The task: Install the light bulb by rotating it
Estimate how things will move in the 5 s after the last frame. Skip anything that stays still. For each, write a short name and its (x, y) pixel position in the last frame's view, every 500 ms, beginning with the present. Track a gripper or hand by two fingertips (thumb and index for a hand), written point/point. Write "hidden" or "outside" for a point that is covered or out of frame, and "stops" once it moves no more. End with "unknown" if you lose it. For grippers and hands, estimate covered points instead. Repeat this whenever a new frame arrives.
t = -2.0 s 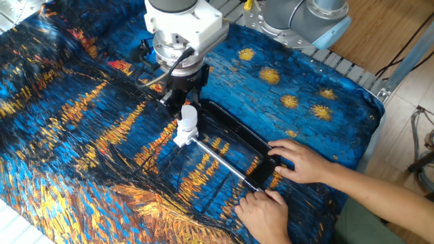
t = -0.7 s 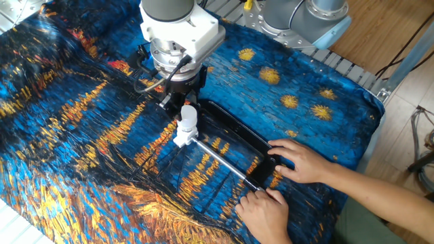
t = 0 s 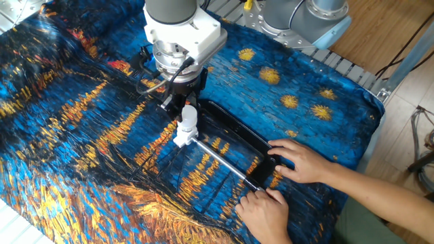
gripper: (196, 103)/(181, 118) (195, 107)/(181, 121) (193, 111)/(182, 121) (187, 114)/(185, 116) (189, 117)/(189, 117) (185, 114)/(185, 114) (188, 119)/(188, 119) (196, 118)/(192, 117) (208, 112)/(188, 107) (207, 108)/(183, 103) (204, 99)/(180, 101)

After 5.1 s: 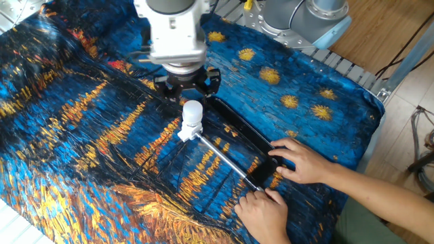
gripper: (205, 101)/(182, 104) (202, 106)/(180, 114) (202, 103)/(180, 115) (202, 101)/(182, 115) (202, 104)/(183, 116) (200, 107)/(185, 118) (199, 110)/(186, 118) (198, 111)/(187, 117) (198, 111)/(189, 115) (199, 112)/(189, 115) (196, 111)/(185, 112)

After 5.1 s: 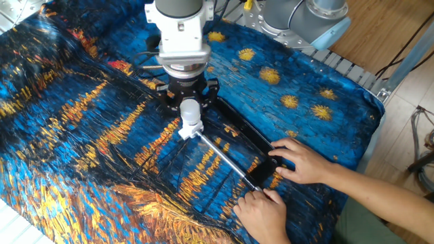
gripper: (194, 112)/(185, 112) (196, 116)/(187, 114) (201, 119)/(184, 114) (204, 106)/(181, 100) (200, 104)/(179, 100) (210, 105)/(184, 109) (207, 103)/(183, 115) (204, 101)/(183, 115) stops

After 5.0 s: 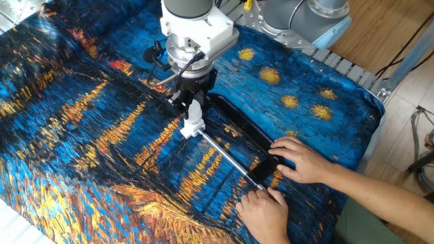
hand on the right: (277, 167)/(269, 151) (277, 167)/(269, 151) (277, 167)/(269, 151) (277, 167)/(268, 151) (277, 167)/(268, 152) (277, 167)/(269, 152) (277, 168)/(268, 153) (276, 168)/(268, 153) (276, 167)/(268, 151) (275, 163)/(268, 149) (255, 149)/(257, 141)
gripper: (202, 103)/(186, 116) (200, 102)/(185, 114) (196, 104)/(186, 111) (194, 106)/(188, 110) (198, 106)/(191, 109) (198, 106)/(193, 106) (194, 110)/(189, 109) (202, 106)/(184, 102) (203, 104)/(180, 99) (202, 101)/(177, 100) (204, 98)/(178, 106)

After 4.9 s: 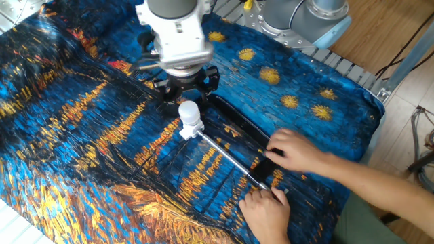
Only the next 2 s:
hand on the right: (266, 153)/(267, 147) (212, 132)/(217, 115) (190, 125)/(193, 100) (184, 125)/(187, 99) (204, 134)/(202, 109)
gripper: (204, 99)/(178, 105) (197, 95)/(174, 104) (187, 88)/(165, 88) (177, 88)/(160, 83) (163, 87)/(153, 82)

